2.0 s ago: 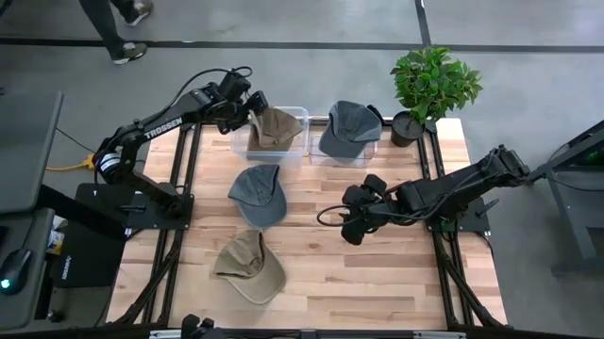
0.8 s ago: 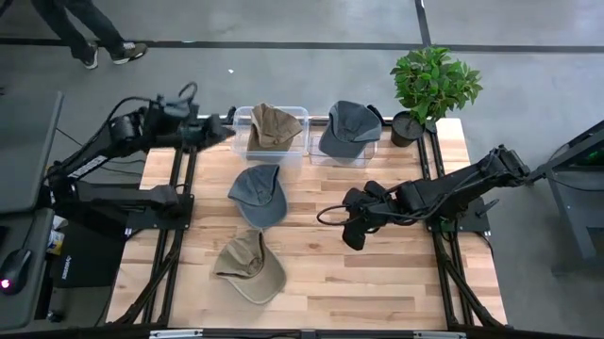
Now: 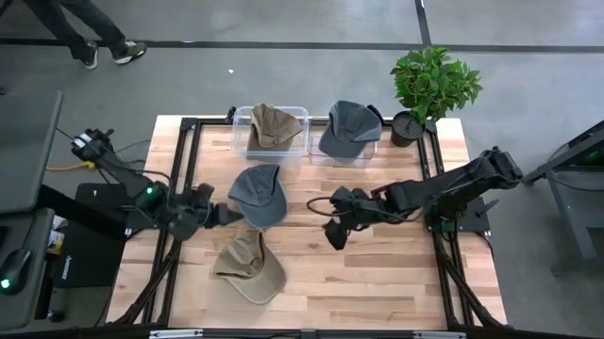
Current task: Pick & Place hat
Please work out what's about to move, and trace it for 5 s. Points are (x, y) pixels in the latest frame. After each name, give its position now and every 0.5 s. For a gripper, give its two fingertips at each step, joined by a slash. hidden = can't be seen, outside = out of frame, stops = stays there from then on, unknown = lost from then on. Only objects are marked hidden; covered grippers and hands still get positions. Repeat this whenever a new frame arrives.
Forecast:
robot's left gripper: (236, 217)/(244, 215) (224, 249)/(231, 247) (223, 253)/(231, 253) (214, 256)/(224, 255) (208, 267)/(220, 262) (207, 275)/(221, 267) (217, 271)/(230, 262) (217, 280)/(230, 271) (219, 274)/(227, 281) (207, 278)/(209, 291) (217, 270)/(215, 285)
robot's right gripper: (323, 228)/(331, 216) (290, 249)/(298, 239) (285, 248)/(293, 240) (288, 246)/(296, 237) (292, 248)/(300, 239) (292, 248)/(300, 239) (295, 255)/(302, 245) (299, 258)/(305, 246) stops

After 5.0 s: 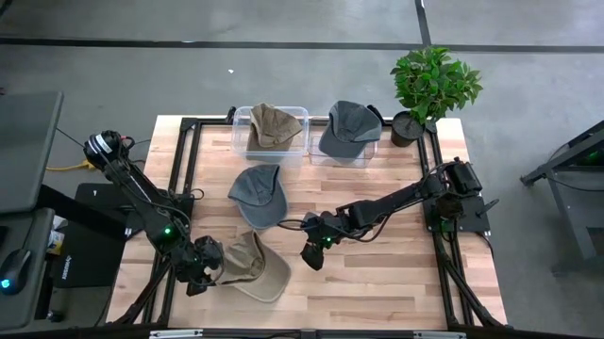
tan baseball cap: (253, 266) (253, 266) (253, 266) (253, 266) (253, 266) (253, 266) (254, 266) (256, 263) (253, 266) (263, 261) (270, 252)
robot's left gripper: (217, 270)/(215, 285) (222, 275)/(216, 291) (225, 275)/(221, 291) (230, 273)/(226, 289) (231, 275)/(228, 291) (230, 278)/(228, 288) (228, 284)/(227, 284) (231, 281)/(231, 281) (232, 274)/(232, 274) (246, 258)/(246, 258) (254, 248)/(254, 248)
robot's right gripper: (302, 255)/(307, 243) (302, 255)/(308, 243) (303, 255)/(308, 243) (303, 255)/(309, 243) (304, 257)/(309, 245) (304, 257)/(309, 245) (305, 260)/(310, 248) (300, 258)/(305, 247) (288, 236)/(292, 226) (292, 232)/(294, 221) (299, 217)/(302, 207)

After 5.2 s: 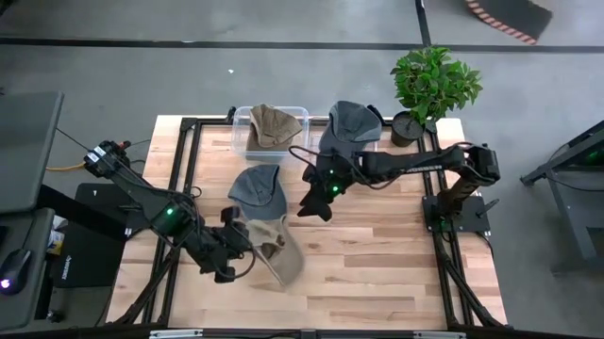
tan baseball cap: (273, 249) (277, 235) (287, 230) (287, 224) (287, 222) (288, 221) (288, 220) (290, 219) (292, 219) (299, 217) (306, 215)
robot's left gripper: (254, 248)/(254, 248) (262, 234)/(262, 234) (274, 223)/(274, 223) (273, 217)/(273, 217) (274, 217)/(274, 217) (274, 215)/(274, 215) (274, 214)/(274, 214) (275, 208)/(275, 208) (275, 210)/(275, 210) (279, 208)/(281, 220) (260, 192)/(272, 204)
robot's right gripper: (298, 215)/(300, 205) (299, 196)/(301, 190) (300, 194)/(296, 180) (302, 206)/(295, 193) (299, 197)/(293, 183) (293, 202)/(286, 188) (293, 206)/(286, 193) (291, 206)/(287, 201) (291, 205)/(291, 205) (298, 206)/(298, 206) (303, 202)/(303, 202)

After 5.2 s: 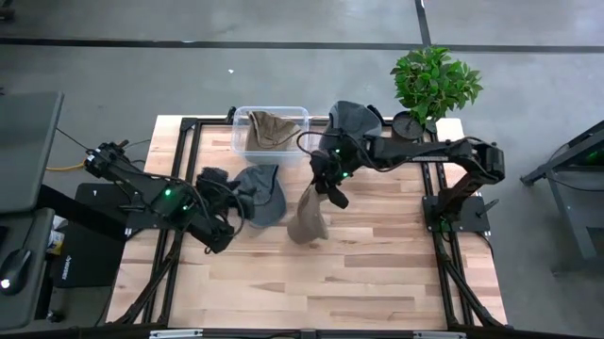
tan baseball cap: (309, 214) (301, 184) (293, 153) (283, 138) (274, 125) (273, 125) (271, 130) (275, 136) stops
robot's left gripper: (243, 182)/(257, 188) (221, 163)/(235, 165) (214, 162)/(222, 162) (215, 169)/(218, 171) (214, 169)/(217, 172) (214, 159)/(217, 163) (210, 132)/(222, 139) (249, 131)/(268, 138) (279, 140)/(297, 148) (282, 134)/(303, 142) (283, 132)/(303, 139)
robot's right gripper: (305, 195)/(305, 195) (297, 165)/(297, 165) (290, 135)/(290, 135) (275, 112)/(275, 112) (273, 100)/(273, 100) (270, 103)/(270, 103) (268, 108)/(268, 108) (275, 110)/(275, 110) (286, 114)/(286, 114) (288, 109)/(288, 109) (284, 116)/(284, 116)

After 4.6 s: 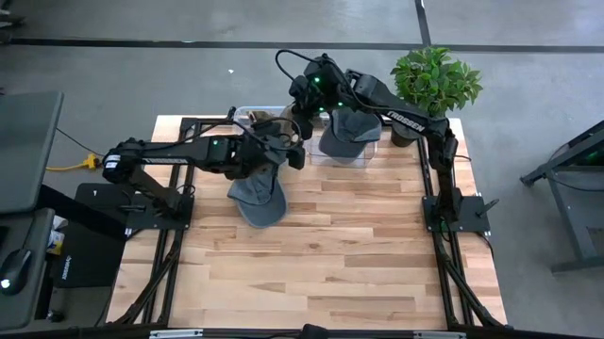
robot's left gripper: (281, 133)/(302, 140) (283, 133)/(302, 140) (287, 134)/(293, 136) (289, 135)/(289, 135) (274, 131)/(274, 131) (273, 129)/(273, 129) (270, 124)/(270, 124) (269, 103)/(269, 103) (264, 89)/(264, 89) (272, 92)/(272, 92) (266, 108)/(266, 108)
robot's right gripper: (287, 109)/(287, 109) (284, 116)/(284, 116) (284, 120)/(284, 120) (285, 121)/(285, 121) (285, 124)/(285, 124) (284, 123)/(284, 123) (292, 122)/(294, 107) (324, 119)/(327, 103) (347, 130)/(350, 114) stops

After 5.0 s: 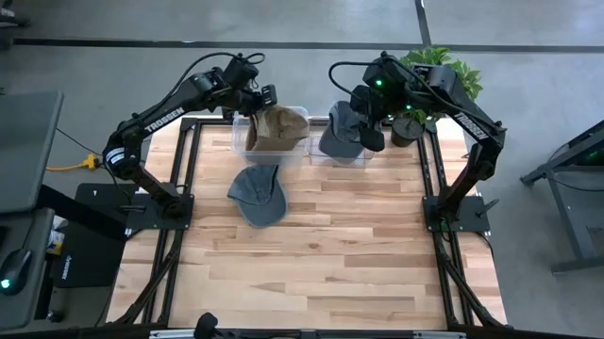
robot's left gripper: (266, 108)/(266, 108) (254, 112)/(254, 112) (248, 111)/(248, 111) (245, 109)/(253, 109) (238, 101)/(251, 100) (238, 115)/(249, 113) (245, 143)/(256, 141) (235, 178)/(246, 174) (238, 197)/(247, 192) (234, 197)/(240, 189) (241, 208)/(248, 200)
robot's right gripper: (351, 129)/(353, 113) (351, 126)/(354, 109) (349, 124)/(351, 108) (348, 124)/(351, 108) (348, 124)/(351, 108) (348, 126)/(350, 110) (344, 134)/(345, 118) (337, 135)/(338, 119) (337, 136)/(337, 120) (337, 136)/(337, 121) (336, 148)/(337, 134)

